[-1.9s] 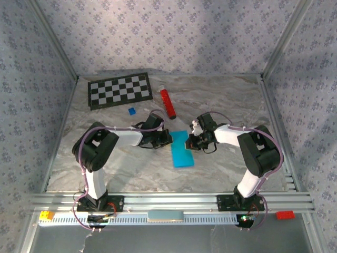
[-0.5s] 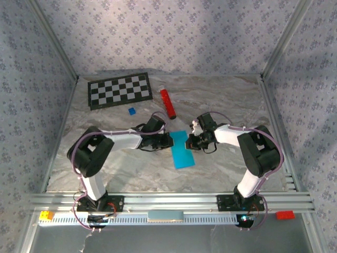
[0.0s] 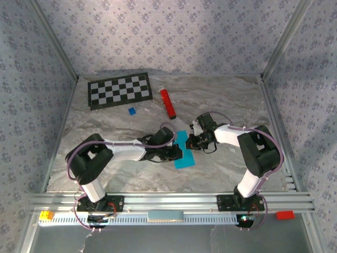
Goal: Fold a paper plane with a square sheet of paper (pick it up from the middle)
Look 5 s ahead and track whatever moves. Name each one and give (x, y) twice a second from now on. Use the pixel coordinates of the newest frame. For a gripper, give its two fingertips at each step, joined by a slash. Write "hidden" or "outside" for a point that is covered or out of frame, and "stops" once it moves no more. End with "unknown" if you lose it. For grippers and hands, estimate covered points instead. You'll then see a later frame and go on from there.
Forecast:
folded cyan paper sheet: (182, 150) (182, 149) (183, 150) (183, 150) (183, 150) (184, 150) (185, 149) (185, 149) (185, 147) (178, 144) (176, 143)
robot's left gripper: (183, 156)/(184, 156) (179, 164)/(180, 164) (173, 132)/(174, 131) (179, 135)/(180, 135) (178, 138)/(179, 138) (178, 138)/(179, 137) (181, 137)/(182, 136) (182, 136)/(183, 136) (179, 134)/(184, 133) (163, 127)/(171, 126) (165, 138)/(173, 139)
robot's right gripper: (188, 148)/(188, 148) (188, 148)/(188, 148) (190, 140)/(191, 140) (198, 149)/(199, 150) (194, 159)/(198, 161) (192, 160)/(196, 163) (189, 153)/(193, 156) (190, 151)/(193, 153) (191, 151)/(192, 151) (182, 147)/(182, 147) (180, 143)/(182, 144)

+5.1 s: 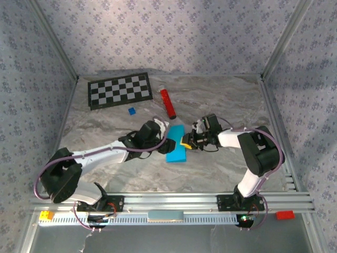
robot's left gripper: (169, 140)/(176, 143) (179, 152)/(186, 159) (181, 153)/(189, 161) (184, 154)/(192, 163) (183, 154)/(188, 160) (185, 157)/(186, 157) (182, 153)/(182, 153) (185, 150)/(185, 150) (186, 152)/(186, 152) (186, 152)/(186, 152) (182, 148)/(182, 148)
robot's right gripper: (181, 143)/(182, 144) (182, 145)/(183, 145) (183, 145)/(183, 145) (183, 145)/(184, 145) (183, 145)/(184, 145) (184, 144)/(185, 145) (195, 138)/(199, 141) (196, 146)/(198, 147) (189, 153)/(189, 153) (189, 156)/(189, 157) (190, 156)/(190, 156)

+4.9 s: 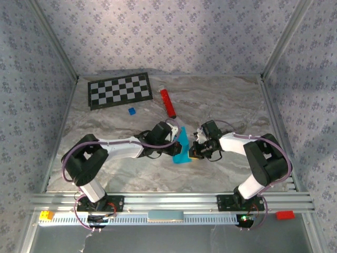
robot's left gripper: (183, 148)/(183, 148) (180, 150)/(180, 150) (179, 152)/(179, 152) (179, 152)/(179, 152) (177, 150)/(177, 150) stops

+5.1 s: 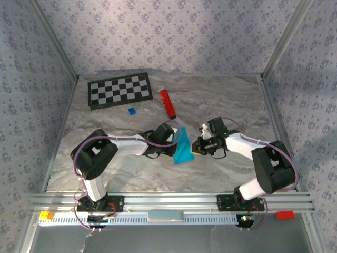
robot's right gripper: (191, 151)/(191, 151) (181, 149)/(181, 149) (178, 150)/(178, 151) (180, 153)/(180, 153) (183, 146)/(183, 147) (186, 146)/(186, 146) (188, 144)/(188, 144) (192, 140)/(192, 140) (189, 140)/(189, 140) (185, 147)/(185, 147) (186, 148)/(186, 148)

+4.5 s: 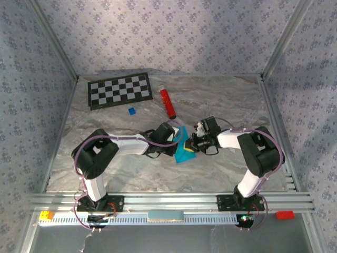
robot's left gripper: (177, 148)/(177, 148) (173, 146)/(178, 147) (182, 145)/(183, 145) (192, 153)/(192, 153) (190, 155)/(190, 155) (188, 153)/(188, 153) (185, 156)/(185, 156) (184, 157)/(184, 157) (179, 160)/(179, 160) (179, 160)/(179, 160) (183, 157)/(183, 157)

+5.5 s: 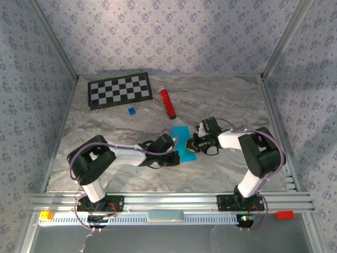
robot's left gripper: (181, 161)/(181, 161) (180, 156)/(180, 156) (183, 152)/(183, 152) (183, 157)/(183, 157) (182, 157)/(182, 157) (182, 157)/(182, 157) (181, 157)/(181, 157) (187, 156)/(187, 156) (184, 160)/(184, 160) (179, 165)/(179, 165) (182, 147)/(182, 147)

